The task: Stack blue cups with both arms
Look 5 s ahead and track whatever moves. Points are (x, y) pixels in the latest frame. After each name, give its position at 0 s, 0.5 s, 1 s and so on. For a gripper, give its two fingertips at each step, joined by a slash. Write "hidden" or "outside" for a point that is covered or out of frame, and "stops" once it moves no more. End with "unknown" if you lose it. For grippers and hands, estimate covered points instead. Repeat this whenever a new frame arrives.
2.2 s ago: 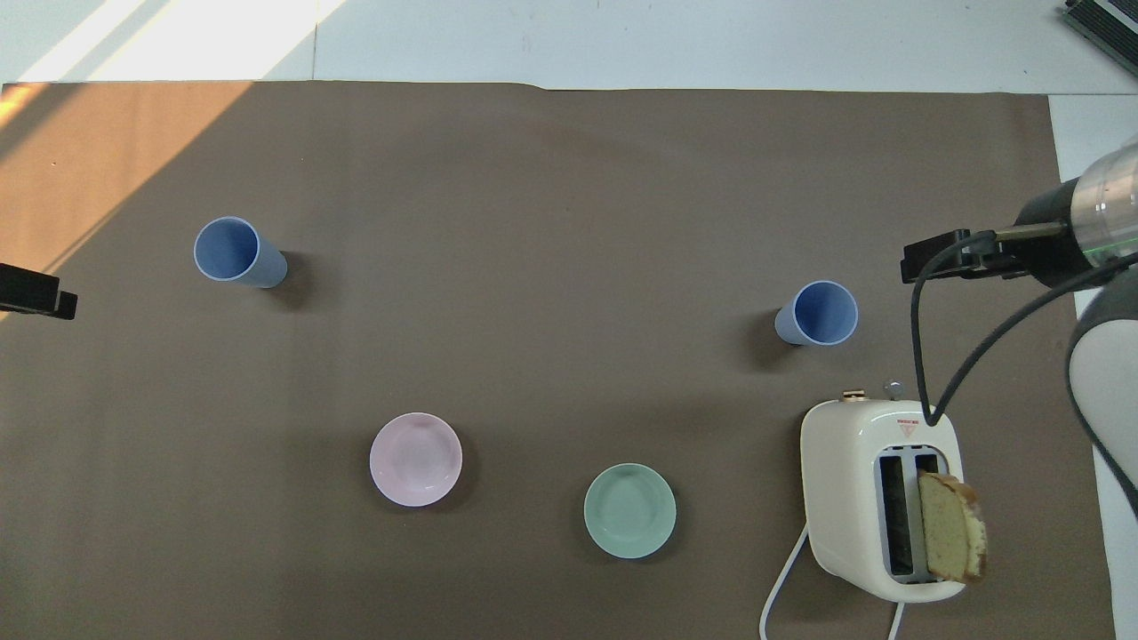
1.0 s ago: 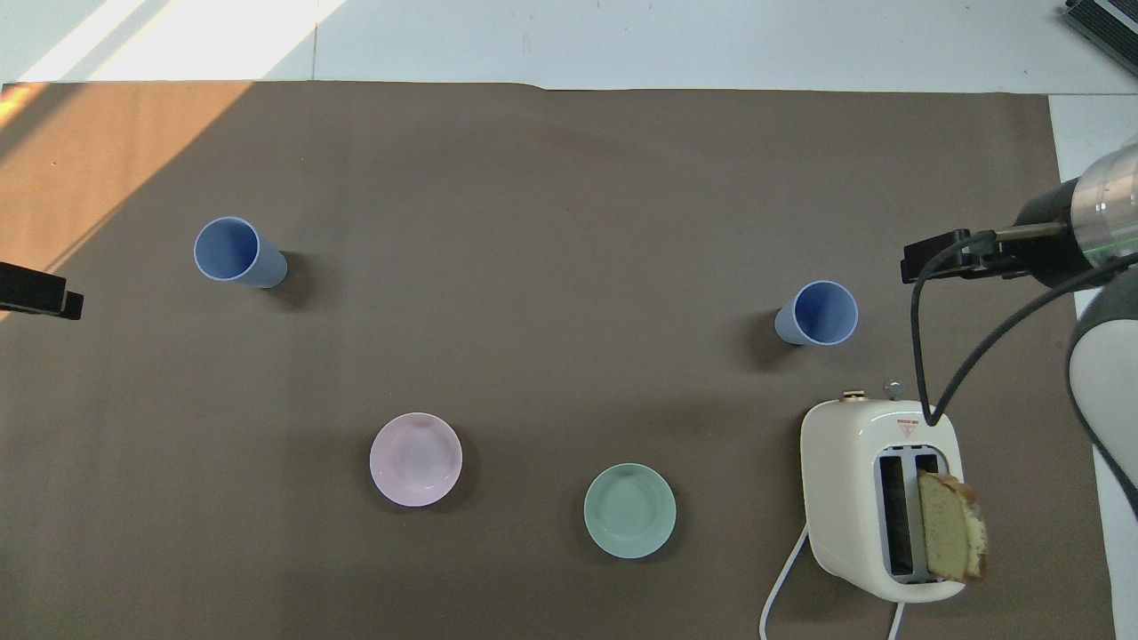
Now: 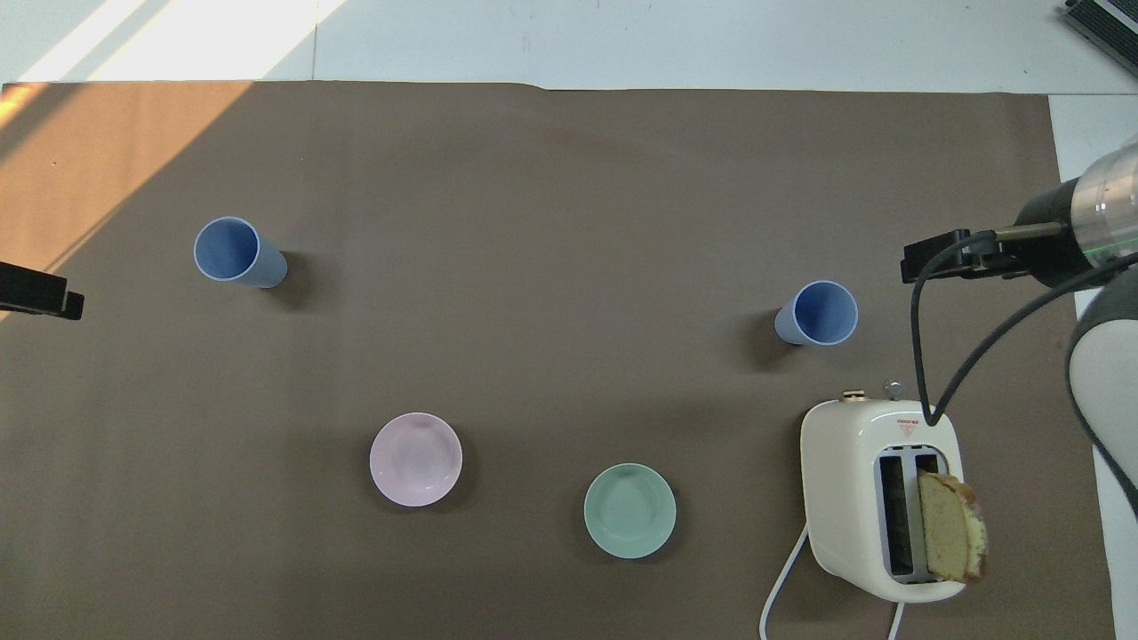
blue cup: (238, 252) (238, 252) (238, 252) (238, 252) (239, 252) (240, 254) (242, 254) (353, 251) (458, 275) (528, 300) (526, 299)
robot's left gripper: (69, 305)/outside (70, 300)/outside (164, 284)/(77, 279) (209, 257)/(133, 251) (215, 241)/(146, 235) (226, 257)/(183, 253) (212, 253)/(208, 252) (326, 244)/(322, 244) (471, 285)/(468, 284) (511, 296)/(474, 295) (433, 256)/(362, 264)

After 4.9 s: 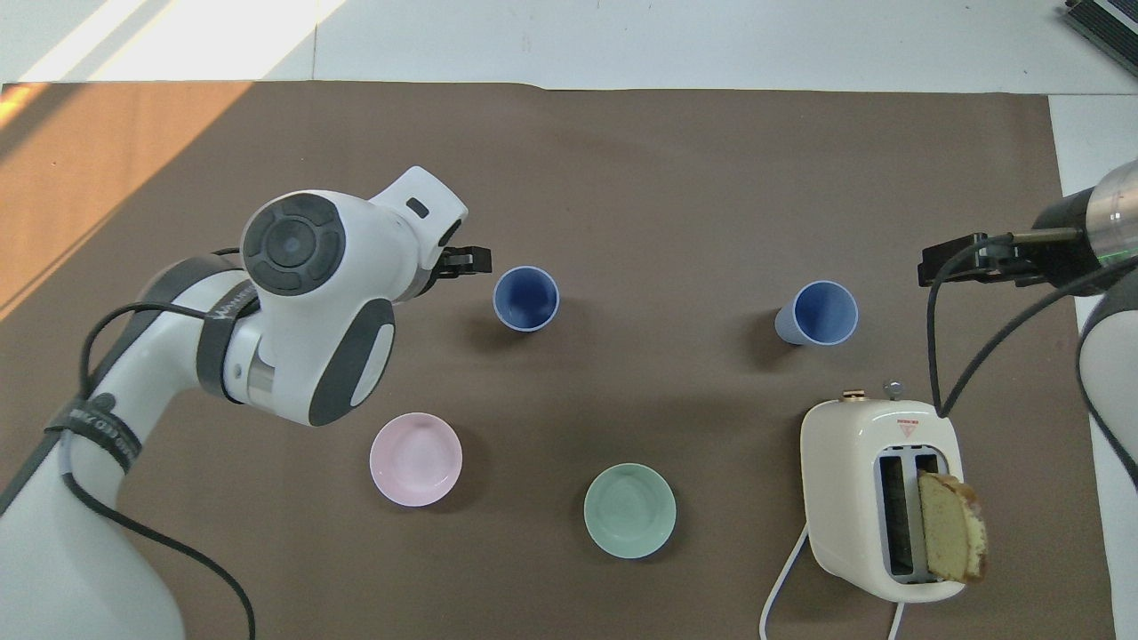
blue cup: (818, 315) (818, 315) (818, 315) (818, 315) (817, 312) (808, 289) (749, 264) (596, 272) (523, 287) stops
robot's left gripper: (469, 262)/(401, 268) (302, 257)/(224, 259) (127, 240)/(34, 238) (73, 267)/outside stops
robot's right gripper: (1016, 276)/(926, 276) (953, 296)/(876, 295) (913, 303)/(844, 301) (890, 312)/(828, 311) (858, 312)/(845, 312) (844, 287)/(840, 287) (796, 265)/(792, 265) (626, 275)/(621, 275) (566, 290)/(562, 290) (561, 285)/(557, 285) (562, 294)/(559, 294)

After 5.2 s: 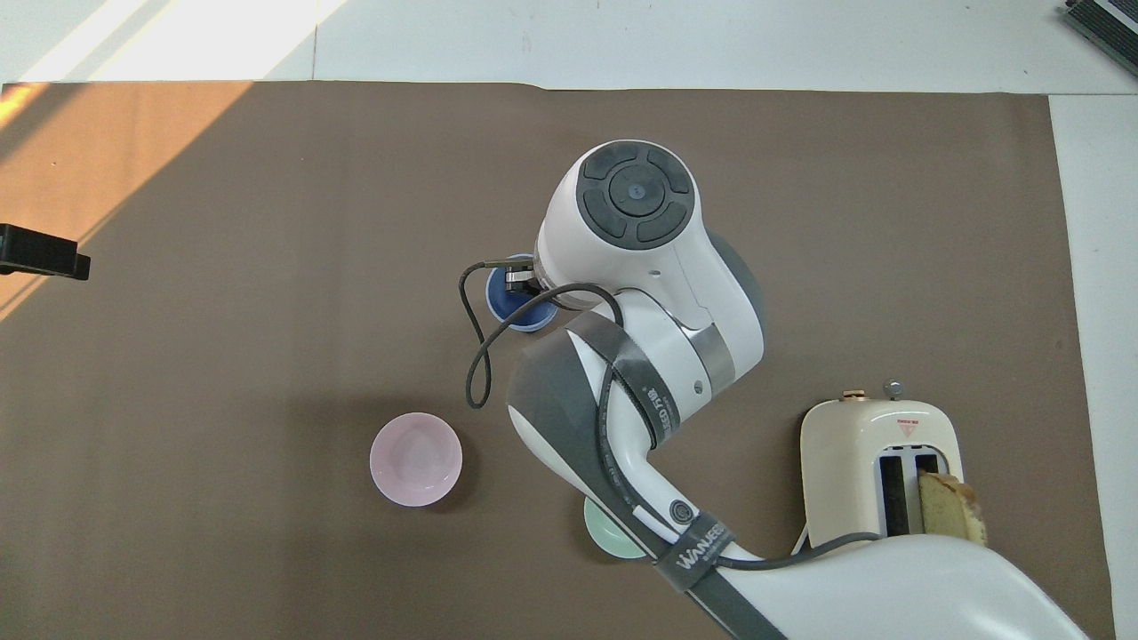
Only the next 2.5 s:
robot's left gripper: (75, 266)/outside (75, 266)/outside (75, 266)/outside (68, 266)/outside (62, 300)/outside (62, 300)/outside
robot's right gripper: (561, 294)/(557, 294) (591, 290)/(538, 289) (731, 238)/(653, 247) (893, 221)/(801, 234) (1036, 229)/(940, 235) (1029, 244)/(934, 251)

